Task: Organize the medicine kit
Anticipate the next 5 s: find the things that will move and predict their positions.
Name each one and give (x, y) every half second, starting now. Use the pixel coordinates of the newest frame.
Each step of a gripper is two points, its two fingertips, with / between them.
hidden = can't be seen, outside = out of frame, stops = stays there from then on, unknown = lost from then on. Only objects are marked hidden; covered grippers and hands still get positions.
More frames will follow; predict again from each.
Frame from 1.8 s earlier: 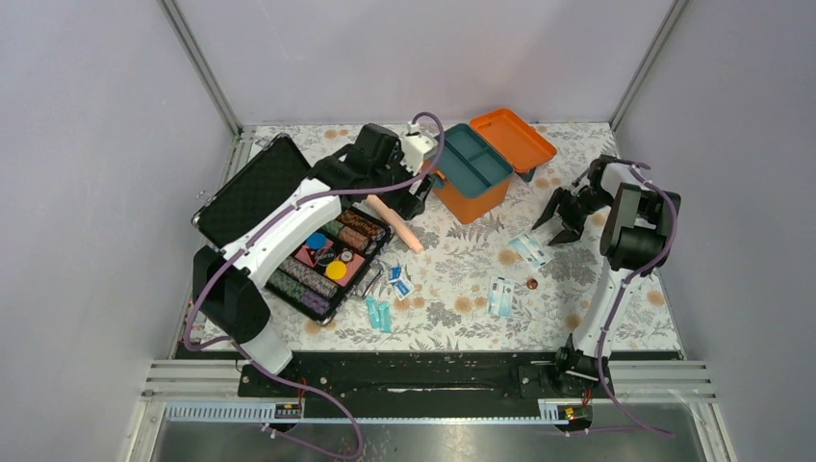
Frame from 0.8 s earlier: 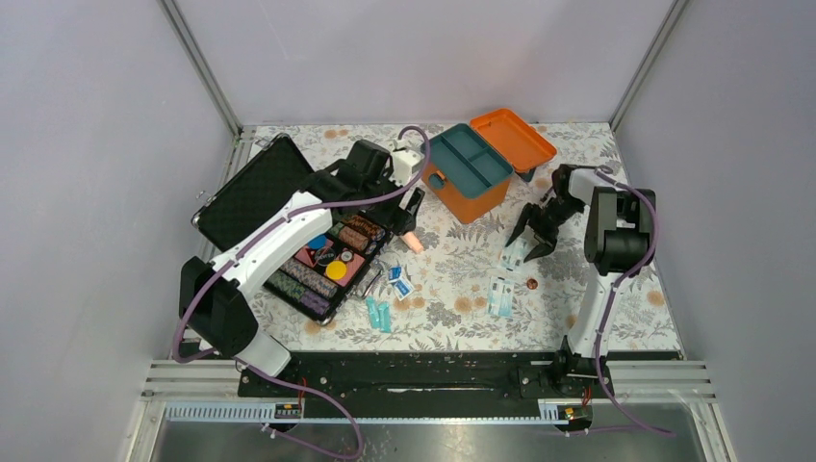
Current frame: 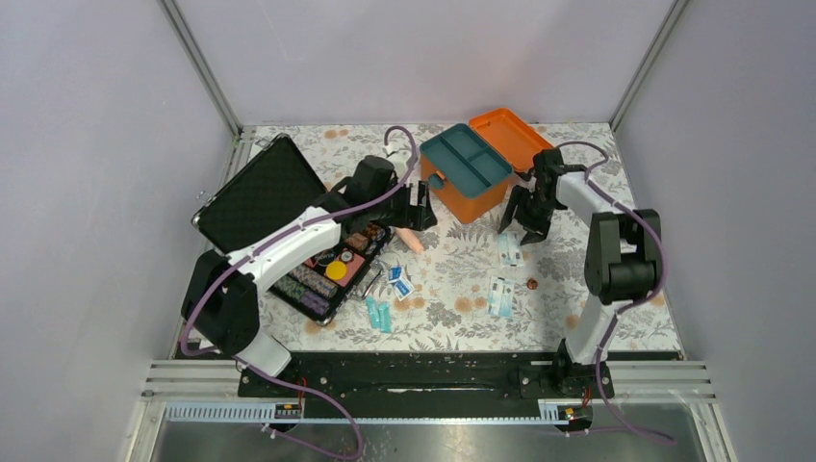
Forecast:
orange medicine box with teal tray and hinged lid: (483, 163) (483, 163) (483, 163) (478, 162) (465, 160) (451, 160) (441, 160) stops
robot's left gripper: (410, 215)/(435, 220) (395, 215)/(421, 220) (389, 214)/(414, 218) (377, 194)/(403, 196) (358, 181)/(383, 181) (342, 190)/(369, 190) (345, 188)/(371, 187) (396, 202)/(421, 204) (492, 223)/(523, 233) (487, 245)/(514, 249) (483, 248)/(490, 249)
robot's right gripper: (499, 232)/(520, 243) (506, 230)/(526, 243) (515, 231)/(527, 239) (530, 236)/(531, 236) (532, 243)/(532, 243) (532, 246)/(532, 246) (484, 253)/(484, 253) (490, 221)/(512, 218) (543, 221)/(577, 238) (542, 243)/(573, 263) (529, 264)/(554, 287)

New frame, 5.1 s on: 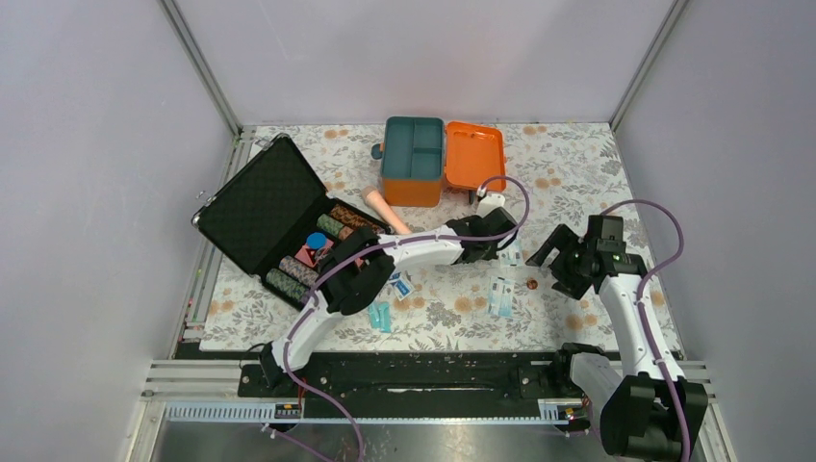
white and teal flat packet: (509, 249) (509, 249) (495, 234) (477, 240) (469, 241) (464, 241) (460, 240) stops
robot's left gripper: (484, 248)/(485, 249) (523, 248)/(524, 248) (495, 247)/(496, 247) (455, 248)/(472, 248) (433, 229)/(453, 229) (452, 230)/(462, 229) (446, 237)/(461, 238) (441, 239)/(458, 246) (448, 231)/(461, 242) (449, 224)/(462, 236) (446, 238)/(458, 245)
robot's right gripper: (528, 261)/(552, 284) (529, 243)/(554, 264) (527, 245)/(551, 267) (493, 241)/(516, 261) (474, 227)/(493, 240) (468, 227)/(484, 241) (463, 225)/(478, 240) (462, 236)/(480, 258) (453, 233)/(465, 250) (465, 238)/(472, 244) (459, 233)/(469, 241)

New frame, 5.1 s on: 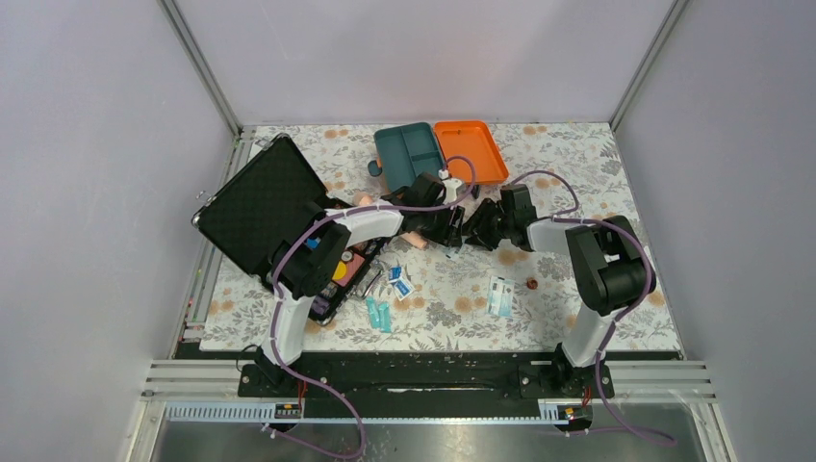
orange medicine box with teal tray and hinged lid: (437, 165) (437, 165) (437, 165) (437, 165) (442, 167) (456, 180) (472, 199) stops
white and teal flat packet: (453, 240) (463, 233) (473, 225) (483, 209) (486, 188) (478, 172) (464, 153) (457, 168) stops
robot's left gripper: (447, 240)/(461, 246) (451, 243)/(460, 245) (431, 247)/(445, 254) (380, 143)/(402, 143) (374, 158)/(390, 151) (402, 181)/(414, 177) (389, 176)/(415, 171) (366, 174)/(394, 169) (361, 176)/(390, 172) stops
robot's right gripper: (457, 232)/(466, 241) (461, 240)/(464, 242) (470, 242)/(470, 242) (487, 202)/(487, 202) (488, 182)/(488, 182) (483, 164)/(483, 164) (465, 147)/(465, 147) (460, 162)/(460, 162) (455, 160)/(468, 161) (455, 146)/(457, 146) (454, 163)/(457, 162)

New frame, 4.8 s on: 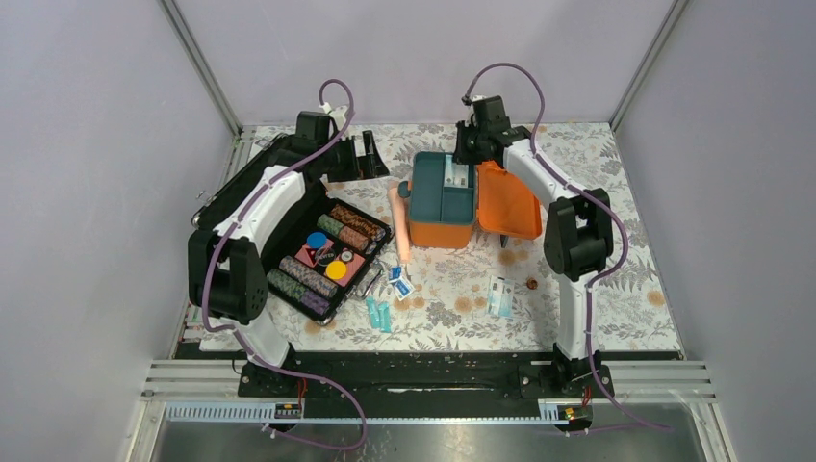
white and teal flat packet: (501, 297) (501, 297) (501, 297) (501, 297) (501, 297) (501, 297) (501, 297) (501, 297) (501, 297) (502, 295) (495, 277)
robot's left gripper: (358, 175)/(387, 172) (356, 179)/(385, 175) (356, 165)/(388, 165) (424, 223)/(443, 247) (463, 262)/(479, 284) (476, 277)/(494, 294) (481, 281)/(502, 298) (490, 283)/(505, 294) (496, 289)/(501, 293) (502, 288)/(502, 288) (486, 278)/(487, 279)
robot's right gripper: (453, 160)/(456, 160) (455, 160)/(458, 160) (480, 189)/(515, 179) (498, 276)/(526, 272) (516, 274)/(517, 274) (513, 294)/(513, 294) (511, 293)/(511, 293) (510, 290)/(510, 290) (510, 290)/(510, 290) (511, 290)/(511, 290) (524, 244)/(524, 244)

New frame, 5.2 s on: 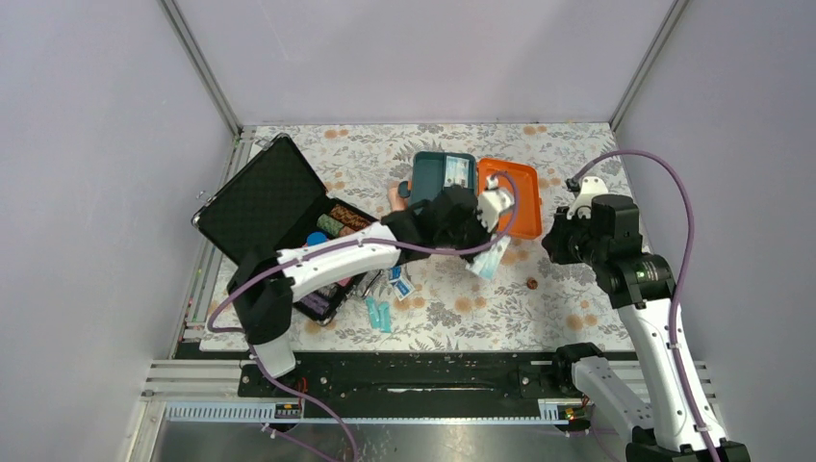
white and teal flat packet: (488, 259) (466, 185) (456, 174) stops
robot's left gripper: (488, 245)/(489, 245) (445, 134)/(445, 134) (453, 165)/(454, 165) (453, 169)/(454, 169) (449, 162)/(459, 166) (455, 165)/(456, 166) (438, 144)/(457, 150) (357, 218)/(384, 227) (324, 254)/(350, 255) (307, 250)/(332, 244) (304, 250)/(328, 241)
robot's right gripper: (543, 241)/(544, 241) (516, 260)/(534, 256) (516, 267)/(534, 264) (516, 267)/(535, 264) (517, 269)/(536, 265) (518, 268)/(537, 265) (518, 268)/(538, 264) (497, 254)/(518, 247) (421, 280)/(435, 263) (403, 291)/(416, 273) (404, 286)/(410, 276)

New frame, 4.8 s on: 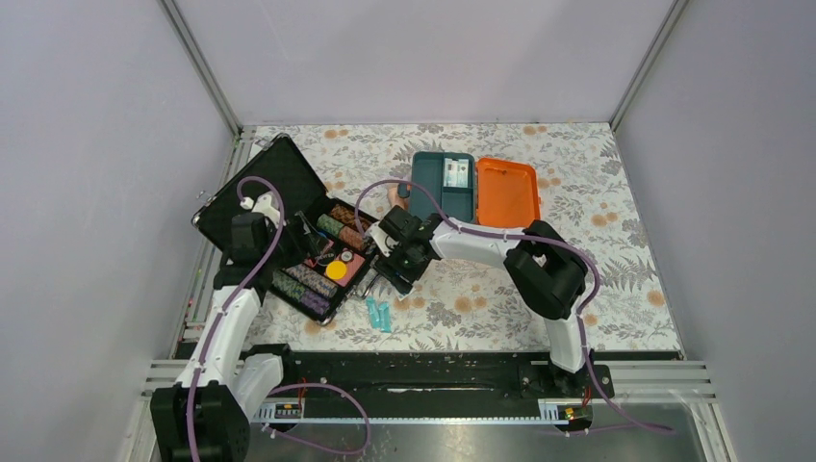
robot's left gripper: (303, 250)/(327, 240) (305, 251)/(328, 242) (308, 248)/(330, 237) (309, 245)/(330, 233) (309, 244)/(330, 232) (308, 243)/(330, 232) (309, 244)/(330, 232) (308, 235)/(329, 222) (308, 223)/(330, 213) (308, 225)/(331, 217) (307, 229)/(331, 221)
robot's right gripper: (401, 291)/(413, 273) (415, 282)/(415, 282) (417, 274)/(421, 260) (403, 302)/(405, 287) (400, 298)/(403, 289) (398, 292)/(401, 282) (405, 280)/(405, 280) (401, 235)/(401, 235) (416, 188)/(416, 188) (404, 187)/(404, 187) (411, 166)/(411, 166)

